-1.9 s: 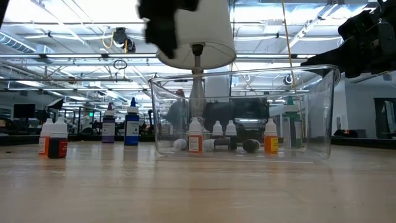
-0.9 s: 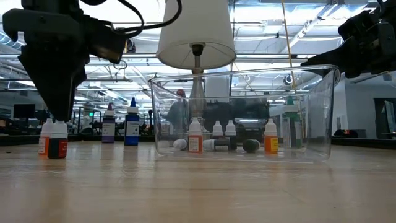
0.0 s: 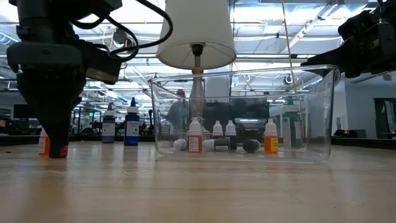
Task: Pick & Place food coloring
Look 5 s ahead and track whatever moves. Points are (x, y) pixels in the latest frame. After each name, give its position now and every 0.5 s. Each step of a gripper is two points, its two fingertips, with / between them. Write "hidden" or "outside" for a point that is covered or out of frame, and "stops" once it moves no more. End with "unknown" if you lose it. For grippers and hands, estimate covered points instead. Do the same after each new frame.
clear plastic bin: (244, 114) (244, 114) (244, 114) (231, 113) (217, 112) (212, 112) stops
dark bottle with red label: (59, 139) (65, 135) (158, 30) (167, 97) (166, 121) (155, 136) stops
orange food coloring bottle: (195, 136) (195, 136) (195, 136) (186, 136) (178, 136) stops
orange bottle with yellow label: (271, 137) (271, 137) (271, 137) (263, 137) (251, 137) (246, 137) stops
dark bottle with white cap: (231, 136) (231, 136) (231, 136) (225, 136) (214, 136) (209, 136) stops
dark bottle with white cap: (216, 145) (216, 145) (216, 145) (207, 145) (197, 144) (193, 144) stops
dark bottle with white cap: (251, 146) (251, 146) (251, 146) (245, 146) (232, 146) (227, 146) stops
dark bottle with white cap: (218, 135) (218, 135) (218, 135) (210, 135) (199, 135) (194, 135) stops
robot's left gripper: (65, 148)/(64, 147) (75, 144)/(74, 143) (165, 39)/(165, 35) (173, 104)/(171, 103) (169, 124)/(168, 123) (174, 115)/(173, 109) (137, 65)/(137, 55) (71, 75)/(73, 74) (48, 135)/(52, 139) (47, 139)/(49, 143) (46, 156)/(47, 160)

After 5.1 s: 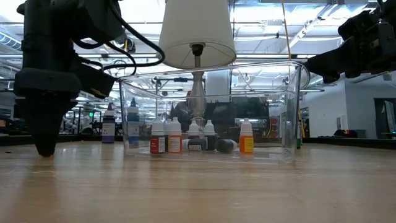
clear plastic bin: (212, 112) (212, 112) (212, 112) (212, 112) (212, 112) (234, 113) (269, 113) stops
dark bottle with red label: (158, 136) (158, 136) (158, 136) (158, 136) (158, 136) (205, 140) (283, 146) (304, 147) (306, 147) stops
orange food coloring bottle: (46, 139) (37, 143) (27, 147) (25, 147) (39, 145) (89, 111) (155, 57) (211, 36) (228, 25) (227, 28) (223, 33)
orange food coloring bottle: (175, 136) (175, 136) (175, 136) (175, 136) (175, 136) (226, 140) (310, 146) (325, 147) stops
orange bottle with yellow label: (246, 137) (246, 137) (246, 137) (246, 137) (246, 137) (254, 141) (266, 147) (279, 147) stops
dark bottle with white cap: (209, 136) (209, 136) (209, 136) (209, 136) (209, 136) (217, 136) (230, 136) stops
dark bottle with white cap: (193, 144) (193, 144) (193, 144) (193, 144) (193, 144) (213, 145) (246, 145) stops
dark bottle with white cap: (226, 146) (226, 146) (226, 146) (226, 146) (226, 146) (222, 146) (213, 146) (219, 146) stops
robot's left gripper: (46, 156)/(47, 160) (54, 145)/(52, 148) (45, 143)/(44, 148) (37, 150)/(36, 157) (52, 156)/(52, 157) (120, 99)/(120, 99) (176, 49)/(176, 50) (222, 31)/(222, 31) (240, 25)/(240, 24) (231, 6)/(230, 5) (230, 21)/(230, 20)
robot's right gripper: (309, 67)/(305, 69) (309, 67)/(305, 69) (309, 67)/(305, 69) (309, 67)/(305, 69) (309, 67)/(305, 69) (309, 67)/(305, 69) (309, 67)/(305, 69) (308, 59)/(305, 63) (304, 47)/(302, 53) (282, 49)/(281, 53) (233, 36)/(233, 41)

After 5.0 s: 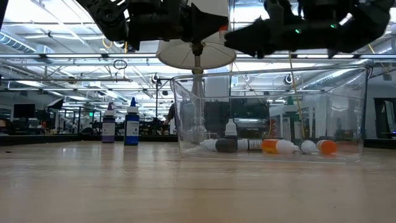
orange food coloring bottle: (223, 33) (222, 35) (223, 38) (241, 58) (244, 65) (237, 68) (237, 69) (236, 65) (235, 61) (236, 67) (234, 57)
robot's left gripper: (230, 21)/(230, 20) (230, 24)/(230, 23) (230, 26)/(230, 25) (230, 37)/(231, 31) (232, 42)/(233, 34) (231, 63)/(236, 55) (234, 67)/(238, 59) (234, 70)/(234, 69) (235, 67)/(236, 63) (235, 65)/(238, 56) (236, 61)/(238, 58)
robot's right gripper: (233, 36)/(233, 41) (225, 35)/(226, 39) (226, 45)/(226, 45) (247, 62)/(246, 62) (251, 68)/(250, 68) (245, 73)/(245, 73) (244, 72)/(244, 72) (242, 70)/(242, 70) stops

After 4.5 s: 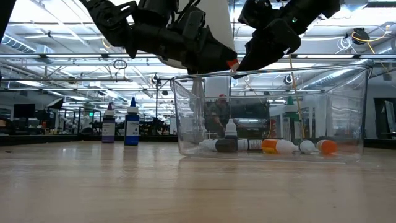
orange food coloring bottle: (236, 67) (234, 57) (232, 47) (213, 17) (205, 7) stops
robot's left gripper: (235, 65)/(238, 56) (236, 61)/(238, 58) (235, 46)/(236, 44) (220, 10)/(220, 8) (206, 4)/(205, 2) (203, 3)/(203, 1) stops
robot's right gripper: (242, 70)/(241, 70) (241, 69)/(241, 69) (257, 82)/(255, 83) (258, 89)/(256, 88) (233, 53)/(232, 55) (220, 11)/(220, 13) (218, 18)/(219, 19) (217, 13)/(219, 15) (217, 5)/(218, 8) (211, 14)/(213, 17) (212, 16)/(214, 18)

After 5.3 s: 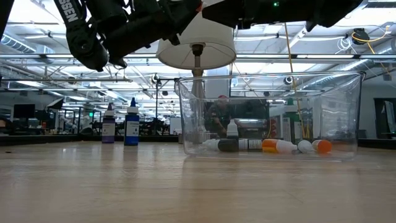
orange food coloring bottle: (203, 7) (203, 7) (206, 7) (224, 9) (260, 37) (287, 80) (289, 104) (287, 124) (292, 130) (293, 131) (290, 133)
robot's left gripper: (203, 2)/(202, 0) (203, 2)/(202, 0) (202, 2)/outside (204, 9)/(203, 1) (207, 28)/(209, 18) (209, 35)/(211, 25) (210, 36)/(211, 27) (210, 37)/(211, 28) stops
robot's right gripper: (213, 13)/(214, 14) (213, 9)/(214, 10) (214, 8)/(214, 9) (230, 21)/(229, 20) (263, 31)/(261, 31) (301, 72)/(298, 72) (305, 105)/(302, 106) (298, 113)/(295, 113) (298, 119)/(295, 119) (306, 119)/(296, 120) (288, 79)/(277, 82)

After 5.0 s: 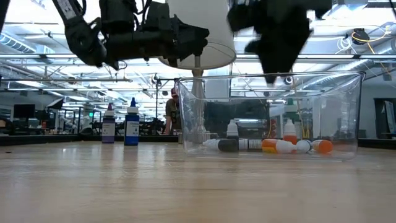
robot's left gripper: (210, 39)/(211, 31) (135, 70)/(130, 59) (41, 91)/(36, 83) outside outside outside outside outside outside outside (25, 136)/(22, 137)
robot's right gripper: (288, 79)/(277, 82) (281, 9)/(275, 15) (286, 23)/(280, 27) (292, 24)/(283, 28) stops

